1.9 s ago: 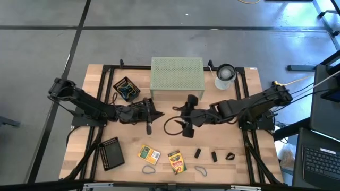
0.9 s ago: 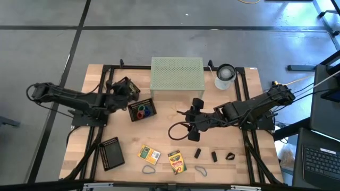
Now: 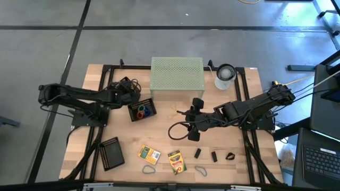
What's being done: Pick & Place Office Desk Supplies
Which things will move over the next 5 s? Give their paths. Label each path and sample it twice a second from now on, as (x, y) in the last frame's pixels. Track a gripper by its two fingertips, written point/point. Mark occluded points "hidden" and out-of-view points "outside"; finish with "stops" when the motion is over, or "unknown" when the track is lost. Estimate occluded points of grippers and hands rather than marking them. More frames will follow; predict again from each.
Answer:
robot's left gripper: (129, 85)/(130, 86) (128, 86)/(132, 88) (135, 86)/(138, 89) (143, 95)/(145, 99) (146, 105)/(147, 109) (146, 105)/(147, 109) (146, 105)/(147, 109) (146, 105)/(147, 109) (146, 105)/(147, 109) (146, 105)/(147, 109) (152, 105)/(154, 109)
robot's right gripper: (181, 124)/(182, 115) (181, 124)/(182, 115) (180, 123)/(181, 116) (177, 121)/(178, 114) (177, 118)/(177, 111) (177, 120)/(177, 113) (174, 121)/(174, 114) (175, 119)/(175, 116) (174, 118)/(174, 118) (172, 117)/(172, 116) (171, 118)/(171, 118)

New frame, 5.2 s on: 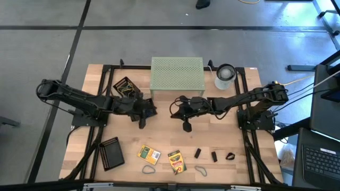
yellow rubber band: (171, 115) (170, 115) (168, 113) (168, 113) (168, 113) (167, 113) (167, 111) (165, 108) (146, 91) hidden hidden
robot's left gripper: (157, 109)/(158, 113) (164, 112)/(164, 120) (166, 112)/(167, 120) (167, 115)/(167, 115) (167, 114)/(168, 116) (164, 108)/(165, 114) (166, 113)/(166, 114) (165, 111)/(165, 111) (147, 89)/(147, 89) (130, 76)/(130, 76) (130, 82)/(130, 82)
robot's right gripper: (171, 117)/(171, 117) (170, 116)/(170, 116) (169, 112)/(169, 112) (169, 112)/(169, 112) (169, 112)/(169, 112) (169, 112)/(169, 112) (169, 112)/(169, 112) (170, 114)/(170, 110) (181, 118)/(182, 110) (182, 123)/(182, 115) (183, 124)/(182, 117)

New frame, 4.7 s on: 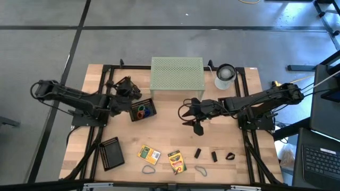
short black strap: (198, 153) (198, 153) (198, 153) (198, 153) (198, 153) (198, 153) (198, 153) (196, 153) (195, 152) (190, 146) (180, 133)
robot's left gripper: (130, 76)/(130, 76) (124, 83)/(124, 83) (122, 84)/(124, 85) (119, 81)/(124, 83) (124, 90)/(128, 92) (133, 94)/(136, 96) (140, 99)/(143, 103) (140, 99)/(143, 102) (141, 99)/(144, 102) (151, 101)/(152, 106) (159, 111)/(160, 118)
robot's right gripper: (182, 124)/(182, 117) (183, 124)/(182, 117) (183, 124)/(182, 117) (185, 125)/(184, 118) (185, 125)/(185, 118) (195, 137)/(195, 131) (202, 154)/(199, 147) (199, 157)/(196, 150) (197, 155)/(196, 153) (189, 147)/(189, 147) (175, 127)/(175, 126)

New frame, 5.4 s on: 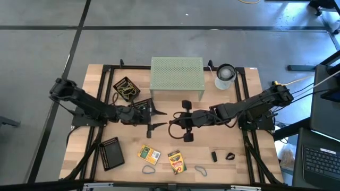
short black strap: (172, 122) (171, 121) (170, 121) (169, 122) (170, 120) (166, 114) (149, 99) hidden hidden hidden hidden
robot's left gripper: (167, 115)/(167, 123) (170, 117)/(170, 125) (170, 120)/(170, 124) (170, 122)/(170, 122) (170, 121)/(170, 121) (168, 112)/(168, 112) (149, 103)/(149, 103) (131, 85)/(131, 85) (128, 87)/(131, 89) (122, 85)/(126, 87) (126, 91)/(130, 93)
robot's right gripper: (172, 122)/(172, 122) (171, 122)/(171, 121) (170, 122)/(170, 121) (170, 122)/(170, 122) (171, 126)/(170, 121) (181, 130)/(181, 119) (185, 134)/(185, 124) (190, 135)/(190, 126) (193, 139)/(194, 130) (197, 143)/(198, 134) (209, 149)/(211, 141)

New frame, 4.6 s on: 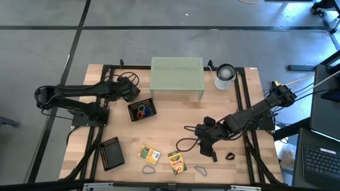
short black strap: (214, 157) (214, 157) (214, 157) (214, 157) hidden hidden hidden (164, 127) (163, 127) (163, 127) (160, 120)
robot's left gripper: (123, 87)/(127, 89) (127, 91)/(131, 94) (128, 93)/(132, 96) (129, 92)/(133, 95) (135, 92)/(138, 95) (157, 107)/(157, 112) (161, 118)/(160, 127) (165, 121)/(165, 130) (165, 125)/(164, 131) (164, 128)/(164, 128) (164, 123)/(164, 123)
robot's right gripper: (198, 144)/(199, 135) (210, 149)/(214, 141) (209, 156)/(216, 151) (214, 160)/(219, 155) (213, 156)/(213, 155) (182, 135)/(182, 133) (166, 127)/(166, 126) (163, 127)/(163, 126) (162, 127)/(162, 126) (162, 127)/(162, 127) (166, 128)/(166, 123)

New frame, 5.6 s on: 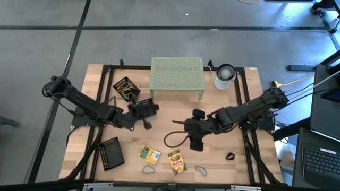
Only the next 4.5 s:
short black strap: (156, 107) hidden hidden hidden hidden hidden hidden hidden hidden (128, 90)
robot's left gripper: (156, 105)/(156, 105) (135, 93)/(135, 93) (127, 85)/(129, 86) (126, 85)/(130, 87) (140, 89)/(143, 93) (143, 93)/(146, 97) (144, 89)/(147, 92) (145, 90)/(148, 93) (148, 104)/(150, 108) (149, 110)/(150, 114)
robot's right gripper: (187, 137)/(188, 128) (187, 139)/(188, 130) (187, 139)/(188, 130) (191, 142)/(193, 133) (198, 163)/(198, 154) (200, 165)/(199, 157) (199, 164)/(198, 155) (200, 171)/(199, 163) (197, 166)/(196, 159) (196, 163)/(196, 163)

